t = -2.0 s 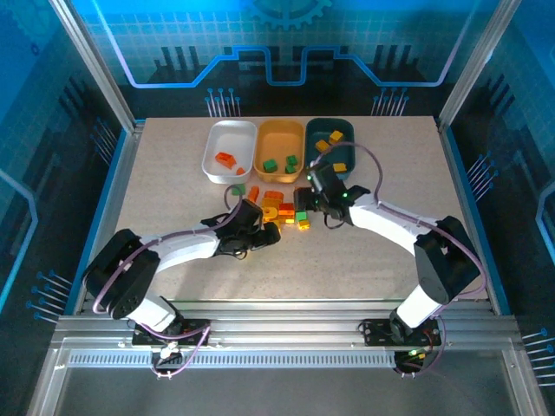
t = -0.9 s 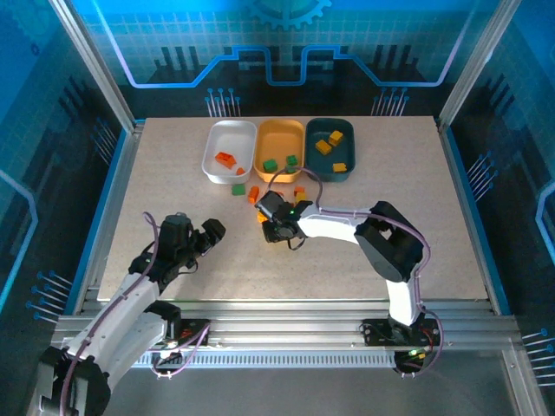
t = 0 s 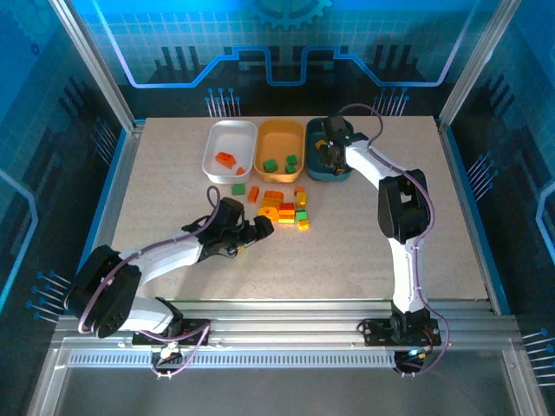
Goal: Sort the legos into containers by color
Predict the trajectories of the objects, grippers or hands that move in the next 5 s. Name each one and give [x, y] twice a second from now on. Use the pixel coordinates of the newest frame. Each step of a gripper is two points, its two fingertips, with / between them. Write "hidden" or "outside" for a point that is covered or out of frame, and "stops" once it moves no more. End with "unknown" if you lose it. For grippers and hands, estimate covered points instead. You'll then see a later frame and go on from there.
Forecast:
round yellow lego piece: [268, 214] [268, 215] [266, 223] [263, 234] [262, 238] hidden hidden hidden hidden hidden [323, 168]
robot's left gripper: [246, 242]/[269, 230] [255, 213]/[277, 208] [256, 211]/[272, 208] [242, 232]/[270, 228] [245, 233]/[273, 236] [245, 236]/[268, 240] [249, 234]/[266, 238] [286, 189]/[304, 191] [313, 173]/[330, 175] [314, 160]/[331, 161] [313, 151]/[340, 155]
robot's right gripper: [327, 160]/[336, 161] [333, 162]/[353, 165] [335, 192]/[356, 194] [334, 197]/[355, 198] [333, 200]/[355, 201] [333, 201]/[354, 201] [333, 201]/[354, 202] [346, 203]/[367, 207] [351, 202]/[371, 209] [355, 201]/[375, 210] [356, 201]/[376, 210]

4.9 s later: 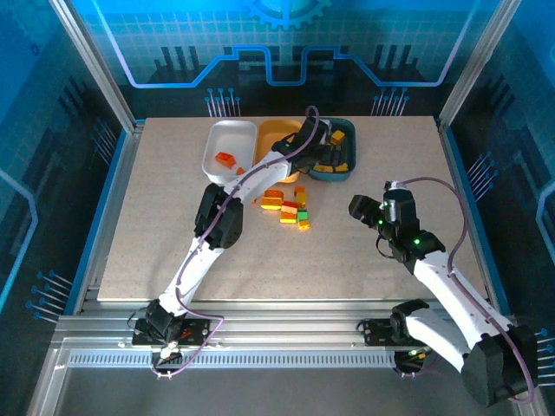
robot's left gripper: [313, 151]/[339, 154] [250, 168]/[277, 164] [224, 193]/[245, 189] [228, 188]/[245, 185] [230, 190]/[249, 186] [230, 197]/[256, 192] [223, 189]/[245, 184] [227, 191]/[242, 188] [237, 190]/[249, 188] [264, 151]/[278, 150] [269, 149]/[295, 147]
robot's right gripper: [356, 201]/[376, 209] [354, 201]/[374, 209] [352, 202]/[371, 209] [351, 202]/[371, 209] [350, 202]/[370, 209] stops

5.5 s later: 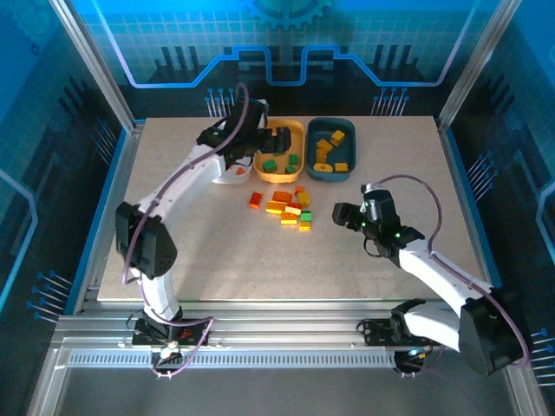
green lego brick: [306, 217] [306, 217] hidden hidden hidden hidden hidden [294, 161] [294, 161] hidden hidden
robot's left gripper: [253, 140]/[283, 139] [215, 165]/[241, 151] [222, 171]/[247, 157] [223, 171]/[247, 157] [219, 169]/[242, 153] [220, 171]/[241, 153] [204, 173]/[224, 153] [197, 172]/[216, 152] stops
robot's right gripper: [338, 208]/[359, 212] [308, 207]/[328, 207] [298, 217]/[317, 214] [308, 215]/[318, 214] [297, 184]/[306, 182] [276, 159]/[294, 157] [245, 197]/[266, 192] [242, 203]/[262, 199] [247, 204]/[256, 202] [235, 162]/[244, 160] [231, 161]/[248, 157]

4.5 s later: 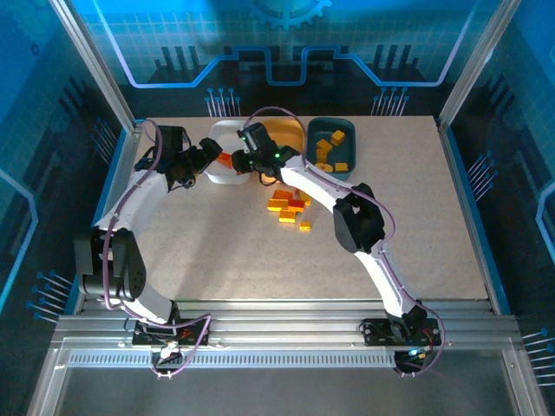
small yellow lego brick: [305, 226] [305, 226] [305, 226] hidden hidden hidden [331, 159] [331, 159] [331, 159] [331, 159] hidden
robot's left gripper: [197, 173]/[216, 152] [199, 173]/[219, 152] [212, 173]/[230, 152] [262, 184]/[283, 167] [260, 186]/[282, 170] [266, 186]/[284, 167] [278, 192]/[295, 172] [248, 181]/[262, 159] [239, 177]/[252, 154] [239, 177]/[252, 154] [259, 186]/[273, 164]
robot's right gripper: [236, 161]/[244, 160] [231, 161]/[248, 157] [273, 179]/[295, 177] [299, 225]/[319, 223] [302, 223]/[311, 222] [329, 168]/[338, 169] [327, 147]/[344, 149] [287, 203]/[310, 201] [273, 219]/[296, 217] [283, 221]/[296, 220] [321, 172]/[335, 172]

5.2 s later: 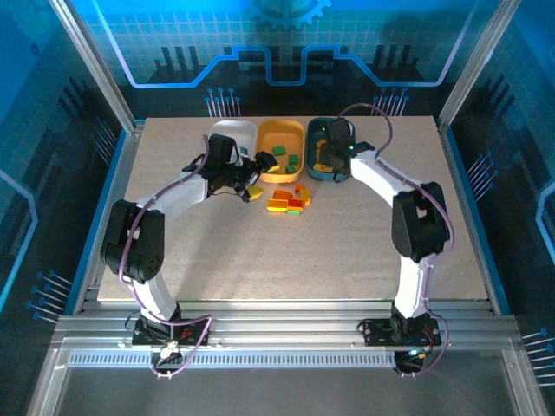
red lego brick: [296, 205] [296, 205] [296, 205] [296, 205] hidden hidden hidden hidden [236, 166] hidden hidden
robot's left gripper: [263, 189]/[278, 168] [265, 191]/[281, 171] [271, 193]/[294, 182] [280, 193]/[310, 196] [281, 202]/[305, 207] [288, 205]/[303, 208] [284, 186]/[298, 188] [224, 156]/[238, 151] [224, 157]/[247, 148] [231, 180]/[249, 158] [243, 192]/[255, 168]
robot's right gripper: [327, 155]/[339, 157] [327, 157]/[347, 160] [332, 208]/[356, 209] [343, 209]/[368, 216] [346, 207]/[371, 215] [345, 208]/[370, 216] [344, 209]/[368, 216] [343, 208]/[367, 216] [341, 209]/[366, 216] [306, 207]/[330, 208] [300, 200]/[315, 199]

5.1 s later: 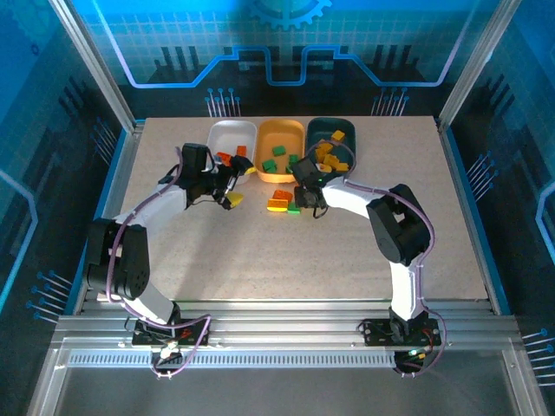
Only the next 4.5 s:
long yellow lego brick: [277, 205] [277, 205] [277, 205] [277, 205] hidden hidden hidden hidden [333, 160] [334, 159]
robot's left gripper: [243, 195]/[254, 170] [245, 192]/[254, 167] [258, 199]/[267, 174] [259, 200]/[268, 175] [238, 191]/[244, 164] [232, 190]/[237, 163] [232, 190]/[237, 163] [236, 191]/[242, 164] [274, 210]/[286, 186] [263, 202]/[273, 177]
robot's right gripper: [302, 199]/[316, 198] [316, 199]/[323, 198] [338, 151]/[345, 152] [330, 160]/[349, 161] [275, 199]/[299, 195] [258, 207]/[282, 203] [256, 207]/[275, 203] [260, 190]/[278, 186] [325, 150]/[343, 153] [306, 171]/[333, 172]

